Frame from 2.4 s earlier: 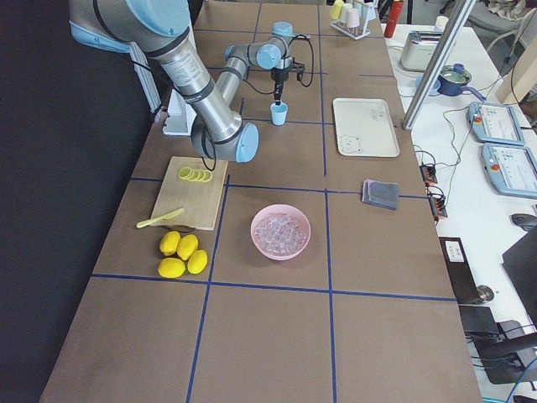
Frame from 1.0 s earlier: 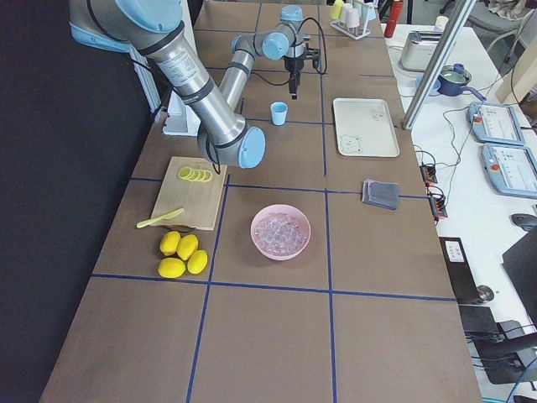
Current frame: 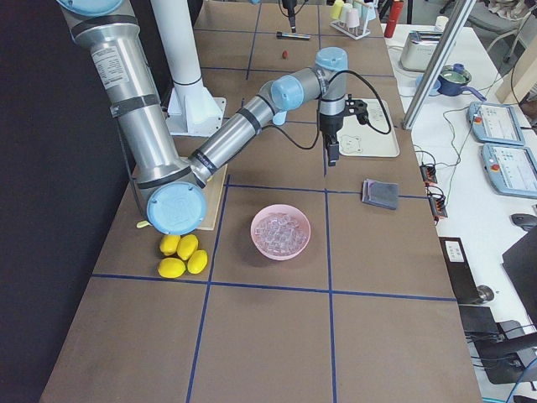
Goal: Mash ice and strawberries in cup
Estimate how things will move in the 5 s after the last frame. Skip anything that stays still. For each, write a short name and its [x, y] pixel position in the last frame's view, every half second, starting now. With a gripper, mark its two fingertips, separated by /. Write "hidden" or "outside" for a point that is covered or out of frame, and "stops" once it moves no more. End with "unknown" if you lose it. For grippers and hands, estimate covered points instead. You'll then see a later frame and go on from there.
red strawberry: [284, 55] [284, 55] [284, 55] [284, 55] [284, 55] [283, 53] [282, 52] [281, 50] [283, 58] [287, 69] [289, 80]
robot's left gripper: [294, 26]/[295, 34] [290, 44]/[291, 51] [288, 48]/[288, 56] [287, 49]/[288, 57] [287, 51]/[288, 58] [287, 52]/[287, 58] [286, 55]/[286, 57] [283, 51]/[283, 53] [288, 51]/[289, 55] [293, 65]/[294, 67] [289, 81]/[291, 84]
robot's right gripper: [327, 150]/[332, 168] [328, 186]/[335, 210] [323, 210]/[331, 235] [322, 212]/[330, 238] [323, 211]/[330, 238] [323, 211]/[331, 237] [324, 211]/[331, 237] [321, 216]/[328, 242] [304, 234]/[312, 263] [293, 251]/[300, 281] [291, 261]/[296, 292]

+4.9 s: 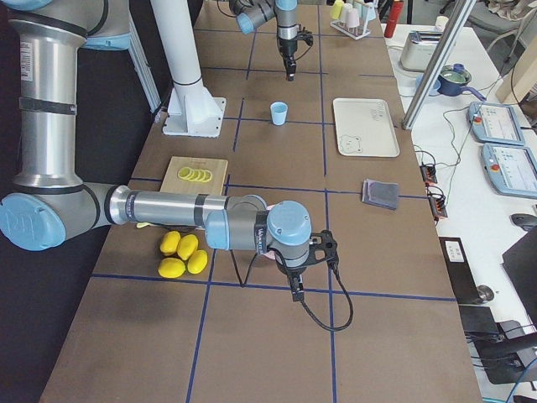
red strawberry: [290, 77] [285, 90] [279, 102] hidden hidden hidden hidden hidden hidden hidden hidden
robot's left gripper: [291, 76]/[292, 79] [283, 94]/[285, 97] [279, 101]/[280, 104] [277, 100]/[280, 106] [281, 93]/[284, 103] [290, 75]/[292, 85] [298, 52]/[298, 62] [306, 29]/[304, 39] [304, 21]/[301, 31] [300, 25]/[298, 33] [301, 26]/[299, 35]
robot's right gripper: [291, 261]/[297, 292] [292, 259]/[295, 291] [293, 258]/[295, 290] [294, 257]/[297, 289] [294, 257]/[298, 289] [298, 255]/[301, 286] [300, 251]/[304, 282] stops

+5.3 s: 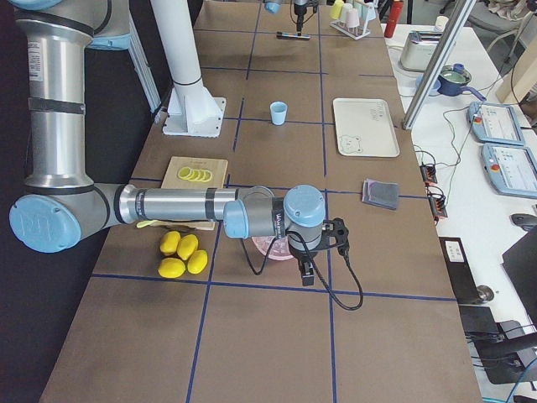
steel muddler with black tip: [293, 36] [293, 36] [293, 36] [293, 36] [293, 36] [293, 36] [293, 36] [295, 35] [305, 24] [314, 13] [317, 10]
robot's left gripper: [303, 28]/[301, 37] [303, 31]/[301, 38] [303, 31]/[302, 39] [304, 31]/[303, 39] [304, 32]/[303, 39] [304, 34]/[303, 39] [304, 36]/[304, 39] [305, 36]/[305, 38] [317, 23]/[316, 25] [328, 9]/[326, 11] outside/[330, 0]

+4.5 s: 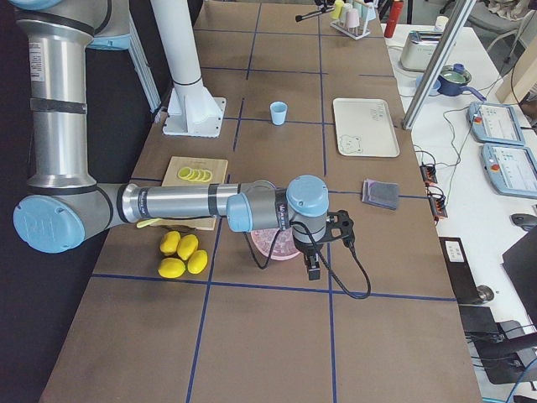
steel muddler with black tip: [314, 13] [317, 10] [308, 24] [297, 40] [288, 56] [287, 66] [287, 76] [287, 82] [287, 86] [287, 89] [286, 92]
robot's left gripper: [328, 10]/[326, 11] outside/[330, 0] [326, 10]/[324, 10] [316, 18]/[312, 18] [297, 41]/[293, 43] [292, 49]/[288, 51] [293, 62]/[289, 64] [294, 71]/[291, 73] [294, 74]/[290, 76] [294, 77]/[290, 79] [293, 81]/[289, 83]

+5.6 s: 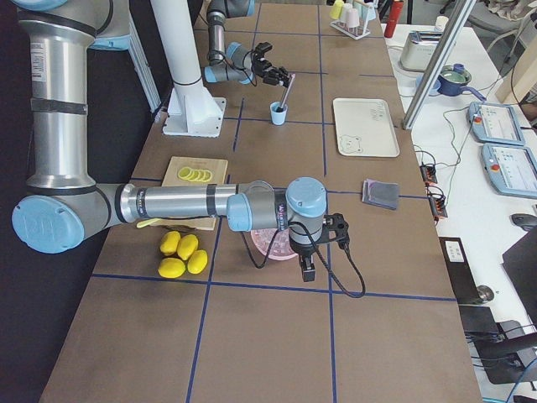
steel muddler with black tip: [285, 95] [287, 79] [289, 63] [297, 50] [311, 40] [310, 38] [305, 37] [301, 36] [298, 34] stops
robot's left gripper: [293, 83]/[290, 85] [294, 79]/[290, 81] [293, 55]/[289, 57] [303, 40]/[299, 41] [321, 31]/[318, 32] [326, 26]/[325, 27] [319, 30]/[319, 31] [313, 35]/[313, 36] [308, 31]/[308, 33] stops

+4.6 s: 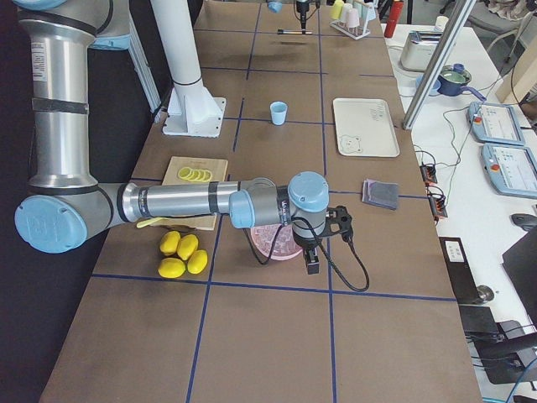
robot's left gripper: [305, 32]/[305, 34] [306, 32]/[306, 34] [305, 33]/[305, 36] [302, 36]/[301, 39] [299, 34]/[298, 38] [301, 31]/[299, 38] [301, 29]/[298, 36] [308, 7]/[304, 15] outside stops

